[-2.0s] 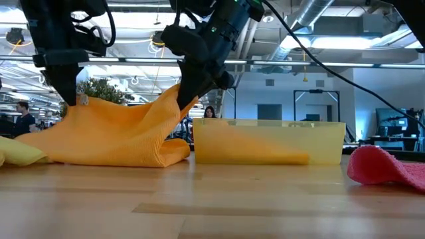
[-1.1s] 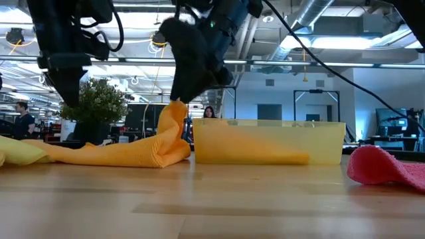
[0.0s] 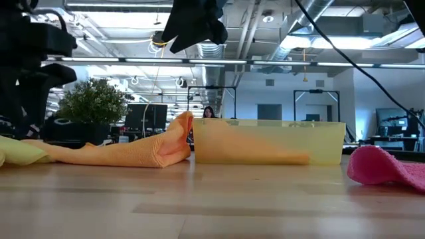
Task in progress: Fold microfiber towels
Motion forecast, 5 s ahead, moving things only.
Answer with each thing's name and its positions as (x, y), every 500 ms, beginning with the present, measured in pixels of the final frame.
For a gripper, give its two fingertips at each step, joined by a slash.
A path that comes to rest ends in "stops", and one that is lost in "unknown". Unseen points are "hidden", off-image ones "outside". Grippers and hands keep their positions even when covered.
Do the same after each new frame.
orange microfiber towel: (125, 149) (125, 149) (121, 149) (122, 144) (132, 144) (138, 141) (143, 138) (147, 137) (146, 144) stops
robot's left gripper: (37, 126)/(18, 127) (32, 151)/(10, 157) (22, 143)/(21, 143) (72, 113)/(72, 113) (115, 117)/(115, 117) (142, 106)/(142, 106) (162, 100)/(162, 100) (167, 101)/(167, 102) (181, 96)/(170, 101) (150, 52)/(142, 51) (114, 9)/(109, 1)
robot's right gripper: (164, 40)/(173, 51) (163, 39)/(171, 51) (162, 39)/(170, 50) (170, 46)/(178, 56) (187, 46)/(193, 55) (208, 49)/(212, 58) (223, 8)/(225, 22) (224, 7)/(225, 21) (224, 8)/(226, 21) (221, 10)/(221, 22) (150, 22)/(154, 31)

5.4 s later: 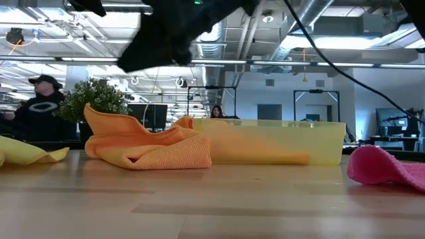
orange microfiber towel: (146, 144) (146, 144) (146, 144) (147, 143) (151, 144) (159, 144) (167, 145) stops
robot's left gripper: (105, 16)/(100, 7) (104, 18)/(99, 10) (104, 18)/(99, 11) (102, 20)/(97, 13) (101, 20)/(96, 13) (99, 23)/(94, 16) (99, 23)/(94, 16) (99, 22)/(94, 16) (98, 23)/(93, 16) (118, 59)/(112, 57) (139, 117)/(129, 116)
robot's right gripper: (113, 66)/(122, 72) (100, 108)/(109, 109) (99, 121)/(108, 119) (125, 136)/(133, 132) (136, 139)/(138, 139) (153, 127)/(154, 127) (170, 127)/(170, 127) (168, 129)/(178, 133) (170, 93)/(185, 106) (182, 23)/(191, 44) outside/(201, 23)

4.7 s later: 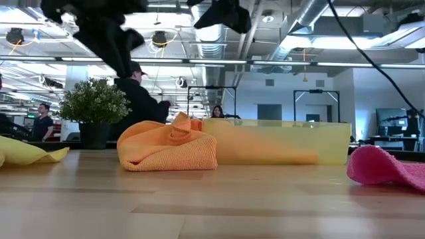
robot's left gripper: (130, 78)/(122, 75) (143, 124)/(133, 125) (150, 123)/(139, 123) (145, 128)/(142, 129) (162, 103)/(162, 103) (176, 108)/(176, 108) (187, 120)/(182, 122) (173, 110)/(164, 112) (160, 54)/(155, 52) (132, 9)/(128, 1) (123, 9)/(117, 2)
robot's right gripper: (189, 4)/(196, 27) (198, 2)/(204, 27) (199, 3)/(206, 28) (203, 7)/(210, 31) (205, 9)/(212, 33) (207, 12)/(214, 35) (211, 15)/(218, 38) (215, 18)/(222, 40) (220, 29)/(224, 50) (193, 39)/(194, 63) (154, 96)/(166, 109)

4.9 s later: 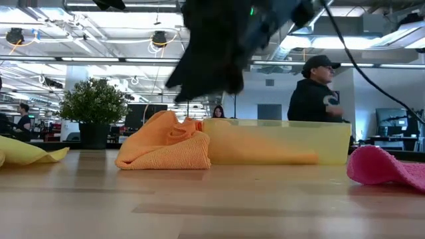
orange microfiber towel: (165, 143) (165, 143) (165, 143) (164, 144) (161, 145) (168, 147) (172, 149) stops
robot's left gripper: (124, 8)/(119, 1) (122, 10)/(116, 2) (121, 10)/(116, 3) (121, 10)/(116, 3) (120, 11)/(115, 4) (121, 10)/(115, 4) (121, 10)/(115, 3) (120, 11)/(114, 4) (118, 13)/(112, 7) stops
robot's right gripper: (164, 90)/(174, 104) (170, 118)/(183, 124) (171, 132)/(184, 135) (172, 132)/(181, 134) (165, 114)/(166, 115) (202, 134)/(202, 135) (198, 133)/(210, 141) (184, 94)/(204, 116) (211, 114)/(233, 127) (204, 125)/(227, 137) (200, 125)/(221, 136)

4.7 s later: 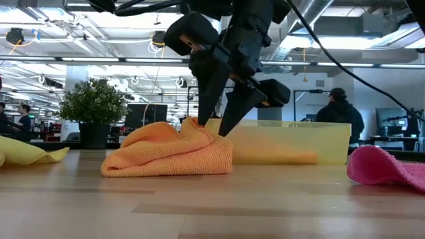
orange microfiber towel: (171, 151) (171, 151) (171, 151) (170, 151) (170, 151) (178, 144) (213, 135) (242, 127) (248, 123) stops
robot's left gripper: (116, 12)/(109, 4) (116, 12)/(109, 5) (116, 12)/(109, 5) (116, 12)/(109, 4) (115, 11)/(108, 4) (115, 11)/(108, 4) (115, 11)/(108, 4) (115, 11)/(108, 4) (115, 11)/(109, 4) (146, 53)/(144, 44) (174, 109)/(176, 103)
robot's right gripper: (200, 125)/(221, 136) (201, 125)/(222, 136) (204, 125)/(224, 136) (194, 152)/(215, 160) (200, 153)/(207, 156) (205, 128)/(206, 128) (252, 111)/(252, 111) (268, 89)/(268, 89) (260, 82)/(260, 82) stops

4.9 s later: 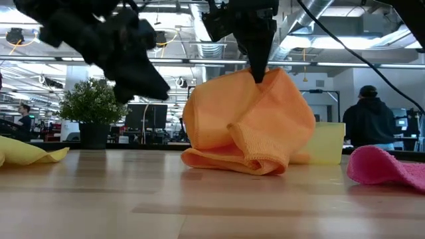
robot's left gripper: (169, 98)/(169, 91) (190, 126)/(191, 120) (197, 97)/(195, 86) (200, 94)/(198, 83) (215, 89)/(214, 79) (212, 92)/(211, 82) (208, 94)/(207, 83) (204, 91)/(202, 80) (163, 44)/(160, 34) (134, 21)/(130, 12) (135, 27)/(134, 20)
robot's right gripper: (260, 82)/(260, 82) (261, 82)/(261, 82) (259, 83)/(259, 83) (249, 80)/(249, 80) (247, 87)/(247, 87) (254, 103)/(255, 103) (252, 108)/(255, 108) (254, 100)/(260, 100) (270, 46)/(253, 56) (256, 73)/(236, 80) (266, 105)/(243, 108)

